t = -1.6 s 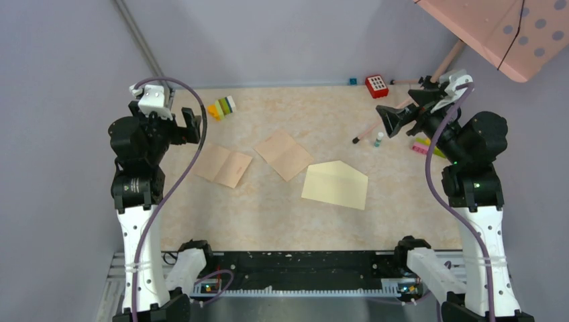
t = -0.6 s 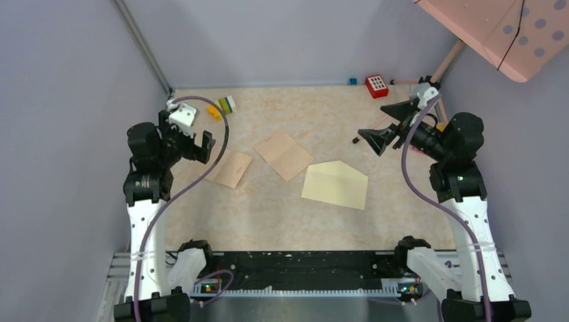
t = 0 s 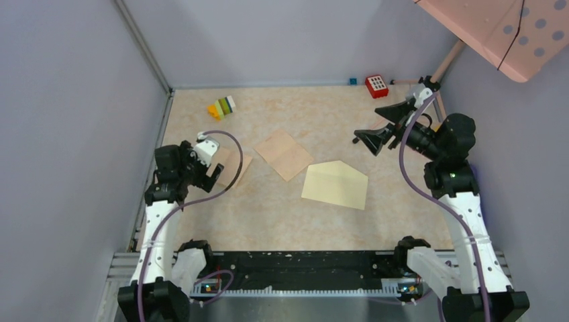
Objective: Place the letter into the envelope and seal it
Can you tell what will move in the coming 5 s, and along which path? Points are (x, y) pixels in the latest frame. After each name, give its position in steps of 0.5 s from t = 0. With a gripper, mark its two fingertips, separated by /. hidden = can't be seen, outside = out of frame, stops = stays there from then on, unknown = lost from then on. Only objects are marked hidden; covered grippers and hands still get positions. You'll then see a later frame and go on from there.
tan and cream folded letter: (222, 165) (222, 165) (222, 165) (222, 165) (221, 162) (233, 150) (264, 143) (290, 150) (296, 152) (299, 159) (304, 170)
robot's left gripper: (194, 160)/(216, 175) (199, 174)/(216, 192) (207, 172)/(220, 192) (209, 166)/(221, 185) (220, 179)/(222, 182) (222, 159)/(222, 159) (241, 147)/(241, 147) (271, 165)/(271, 165) (274, 159)/(274, 159) (268, 144)/(271, 163) (260, 126)/(266, 156)
robot's right gripper: (355, 130)/(374, 109) (355, 128)/(375, 108) (355, 127)/(375, 108) (354, 127)/(375, 108) (355, 126)/(375, 107) (352, 127)/(372, 108) (320, 160)/(328, 133) (314, 169)/(317, 140) (316, 183)/(314, 160) (316, 172)/(315, 172) (316, 170)/(316, 169)

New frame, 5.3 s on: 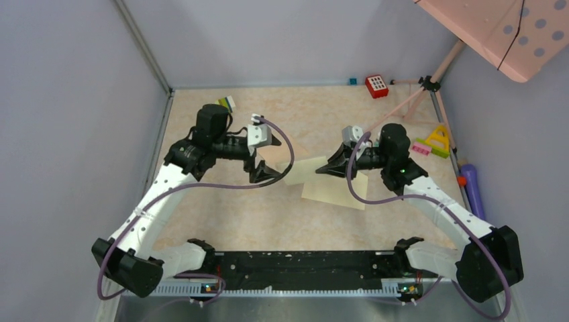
robot's left gripper: (281, 144)/(283, 174) (287, 159)/(287, 169) (288, 163)/(288, 163) (288, 161)/(288, 161) (287, 166)/(287, 166) (286, 167)/(286, 167) (287, 168)/(287, 168) (292, 151)/(293, 172) (308, 164)/(308, 164) stops
robot's right gripper: (315, 170)/(315, 169) (315, 169)/(315, 169) (319, 184)/(318, 157) (327, 185)/(325, 154) (322, 181)/(321, 153) (320, 182)/(320, 154) (317, 171)/(317, 169) (318, 169)/(318, 168) (318, 166)/(318, 165) (318, 171)/(319, 154) (317, 164)/(318, 157)

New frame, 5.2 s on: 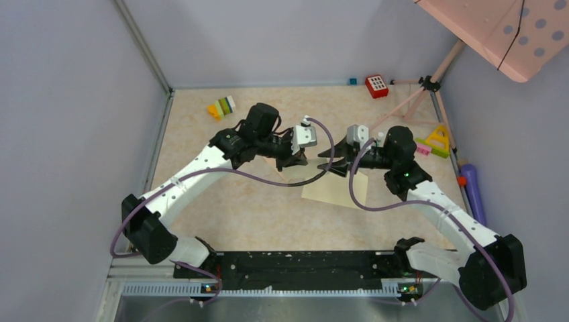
tan and cream folded letter: (305, 170) (305, 171) (304, 170) (304, 170) (305, 169) (307, 169) (308, 170) (309, 168) (310, 166) (311, 169) (316, 152)
robot's left gripper: (307, 163)/(307, 163) (307, 161)/(308, 167) (316, 157)/(317, 165) (316, 160)/(317, 164) (309, 159)/(310, 166) (298, 160)/(299, 164) (287, 161)/(287, 161) (280, 160)/(280, 160) (282, 162)/(282, 162) (283, 162)/(284, 164) (255, 137)/(271, 157)
robot's right gripper: (317, 165)/(318, 156) (317, 161)/(317, 160) (318, 159)/(318, 159) (318, 158)/(318, 158) (319, 157)/(319, 157) (318, 159)/(319, 158) (319, 159)/(319, 158) (319, 160)/(319, 160) (318, 174)/(319, 154) (318, 163)/(318, 163) (323, 148)/(323, 147)

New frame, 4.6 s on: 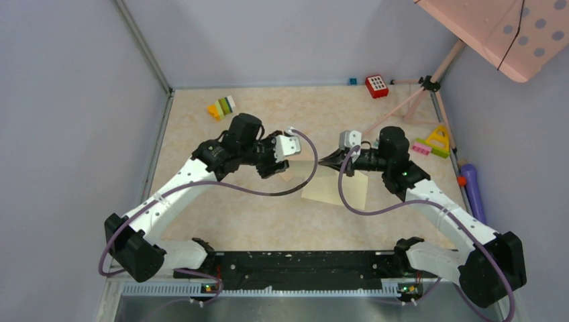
tan and cream folded letter: (311, 169) (318, 146) (323, 131) (326, 131) (328, 131) (326, 132) (335, 134) (348, 138) (350, 137) (350, 134) (340, 161)
tan and cream folded letter: (284, 155) (284, 155) (284, 155) (284, 155) (285, 154) (287, 154) (288, 154) (290, 152) (286, 145) (282, 136) (272, 116)
robot's left gripper: (281, 153)/(284, 169) (250, 135)/(267, 150) (246, 165)/(262, 162) (257, 161)/(266, 151) (257, 154)/(264, 144) (261, 151)/(266, 143) (263, 149)/(267, 142) (265, 148)/(267, 144) (268, 147)/(268, 147) (268, 140)/(268, 140) (258, 112)/(258, 112)
robot's right gripper: (318, 162)/(318, 161) (327, 139)/(327, 139) (332, 130)/(332, 130) (333, 130)/(334, 129) (336, 130)/(336, 130) (336, 131)/(336, 131) (344, 128)/(344, 127) (356, 133)/(356, 133) (361, 141)/(361, 141) (361, 136)/(361, 136) (348, 146)/(348, 146)

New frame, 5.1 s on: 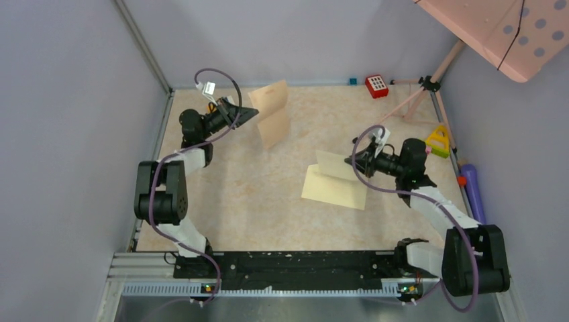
tan and cream folded letter: (339, 166) (342, 182) (343, 192) stops
tan and cream folded letter: (270, 113) (270, 116) (268, 120) (262, 138) (239, 186) (238, 192) (237, 196) stops
robot's left gripper: (256, 110)/(256, 110) (251, 107)/(251, 107) (252, 107)/(252, 107) (260, 113)/(260, 113) (264, 117)/(264, 117) (220, 117)/(235, 128) (203, 153)/(218, 151) (208, 167)/(221, 164) (209, 172)/(223, 170) (211, 173)/(224, 171) (214, 174)/(227, 172)
robot's right gripper: (345, 159)/(345, 158) (342, 177)/(344, 171) (339, 160)/(347, 141) (317, 147)/(320, 130) (303, 154)/(302, 139) (309, 155)/(313, 133) (274, 159)/(281, 149) (250, 170)/(260, 167) (248, 175)/(258, 175) (245, 176)/(254, 179) (247, 182)/(250, 183)

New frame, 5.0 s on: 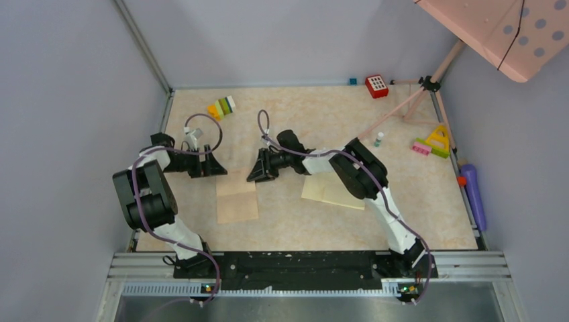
tan and cream folded letter: (236, 197) (237, 188) (272, 113) (308, 106) (315, 110) (313, 116) (304, 128) (301, 135) (302, 132) (302, 134) (300, 141)
robot's left gripper: (214, 174)/(226, 172) (210, 155)/(220, 153) (226, 114)/(236, 125) (273, 109)/(278, 121) (287, 120)/(288, 132) (291, 132)/(291, 132) (286, 127)/(286, 127) (283, 132)/(283, 132) (285, 131)/(285, 131) (285, 122)/(284, 137) (250, 91)/(255, 111)
robot's right gripper: (247, 181)/(250, 182) (245, 178)/(245, 178) (276, 109)/(277, 109) (329, 104)/(329, 104) (334, 114)/(334, 113) (336, 113)/(337, 112) (333, 135)/(338, 112) (328, 133)/(334, 115) (320, 146)/(321, 127) (316, 139)/(316, 138) (318, 135)/(318, 134)

